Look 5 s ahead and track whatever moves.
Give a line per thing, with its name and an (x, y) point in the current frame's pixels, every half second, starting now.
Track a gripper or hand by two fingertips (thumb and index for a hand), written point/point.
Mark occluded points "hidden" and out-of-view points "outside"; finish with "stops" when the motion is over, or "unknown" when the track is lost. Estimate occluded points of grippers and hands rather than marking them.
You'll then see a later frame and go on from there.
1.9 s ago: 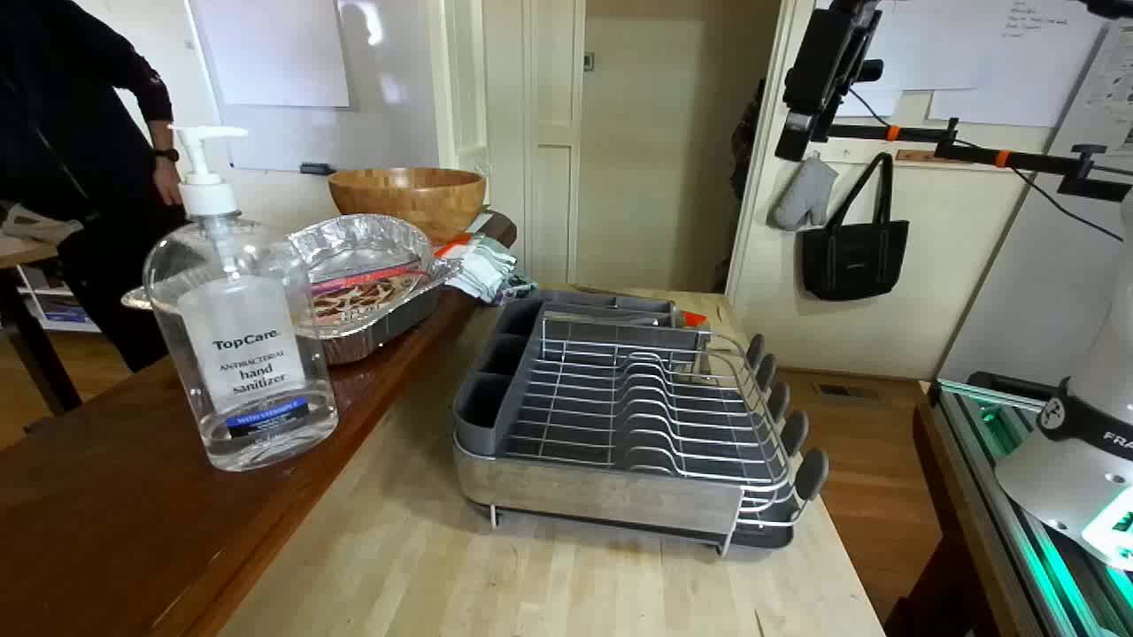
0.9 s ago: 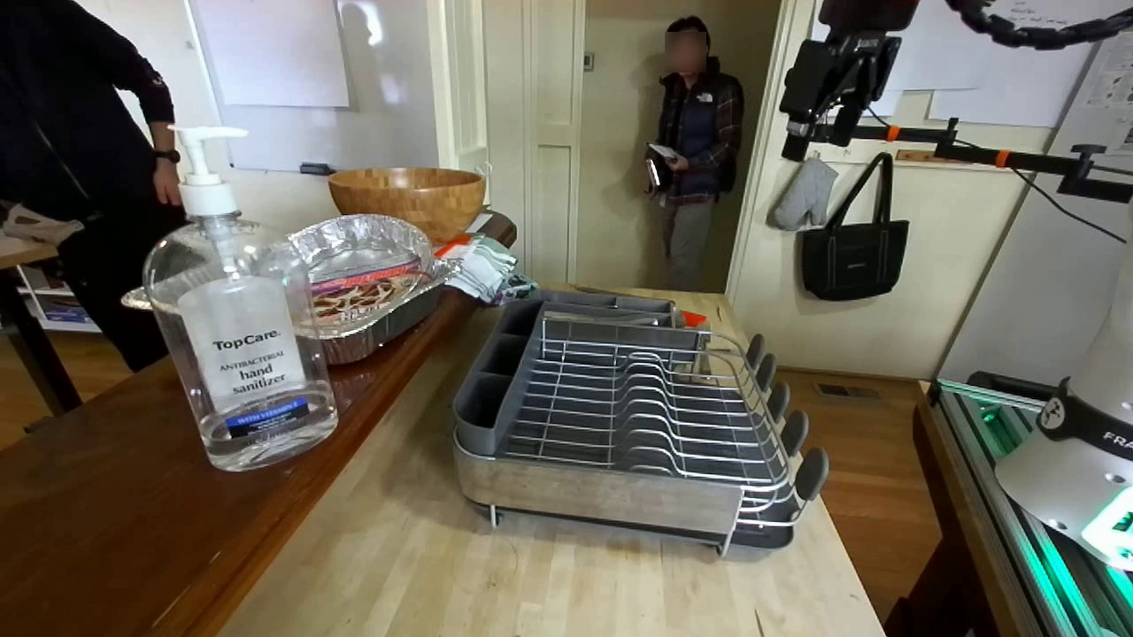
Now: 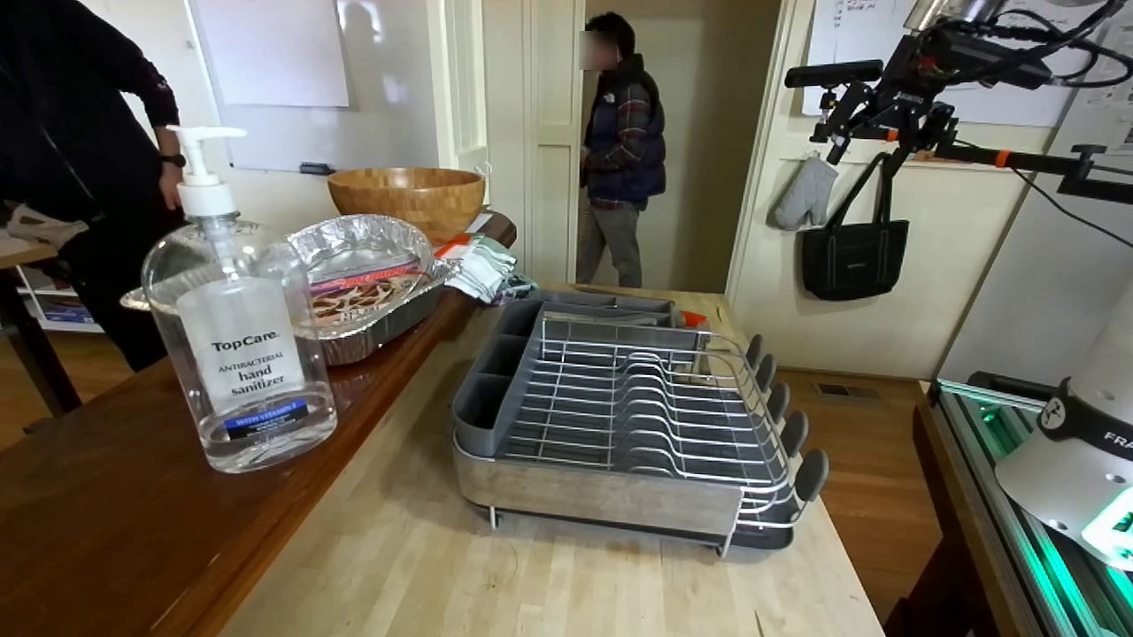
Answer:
human hand: (168, 196)/(177, 209) (88, 213)/(109, 234) outside outside outside outside outside outside outside outside outside
gripper: (883, 175)/(832, 166) (882, 174)/(831, 165) (877, 195)/(825, 185) (850, 239)/(803, 230) (807, 259)/(766, 255) (788, 282)/(748, 282) (786, 283)/(746, 284) (771, 294)/(734, 295) (755, 310)/(719, 311) (737, 324)/(702, 325) (724, 333)/(689, 336)

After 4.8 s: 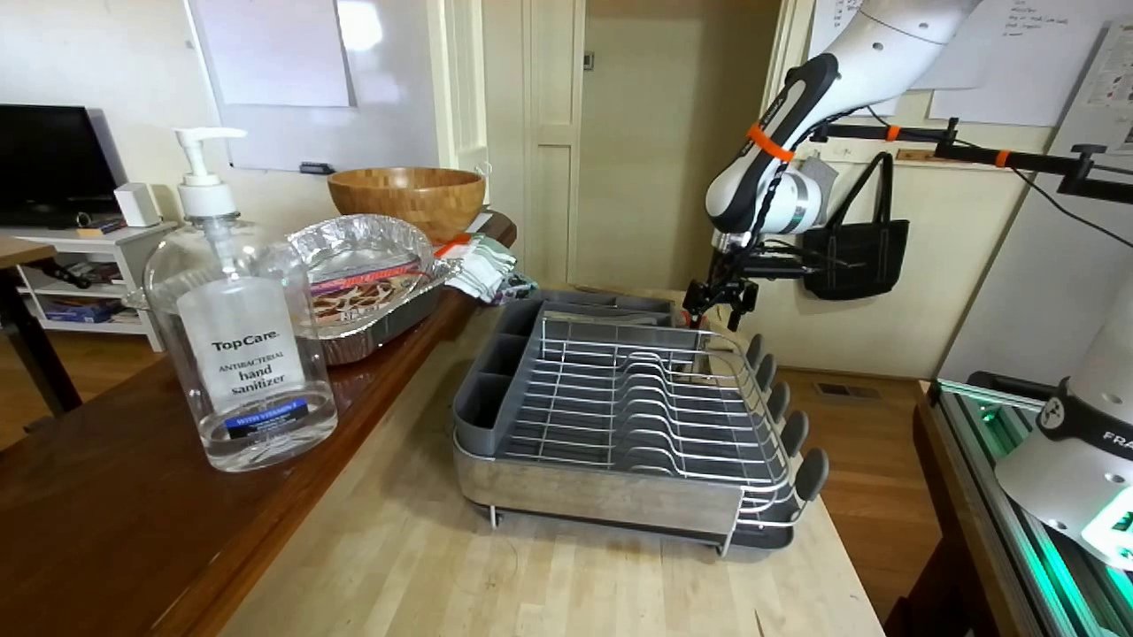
gripper: (730, 331)/(695, 333) (713, 336)/(683, 338) (712, 333)/(678, 335) (712, 333)/(678, 335) (712, 332)/(682, 335) (713, 327)/(684, 330) (714, 324)/(682, 327) (712, 332)/(689, 335) stops

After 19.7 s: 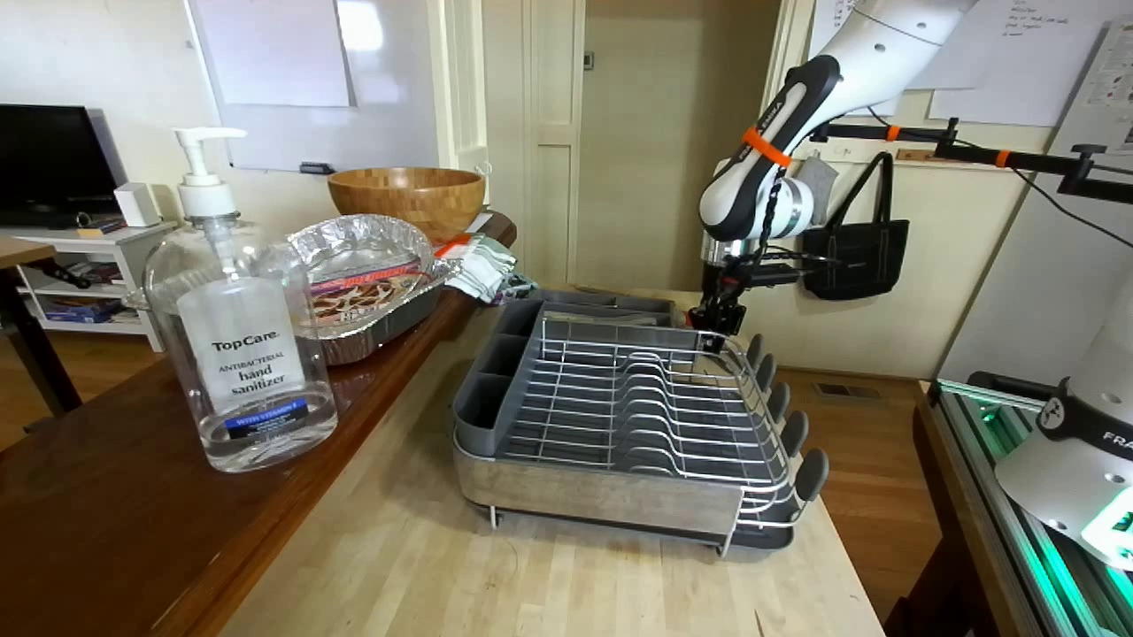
gripper: (714, 356)/(709, 357) (713, 356)/(707, 357) (717, 352)/(711, 354) (720, 348)/(714, 349) (727, 341)/(721, 343) (730, 338)/(718, 341) (727, 333)/(701, 342) (726, 341)/(699, 352) (719, 356)/(705, 363) stops

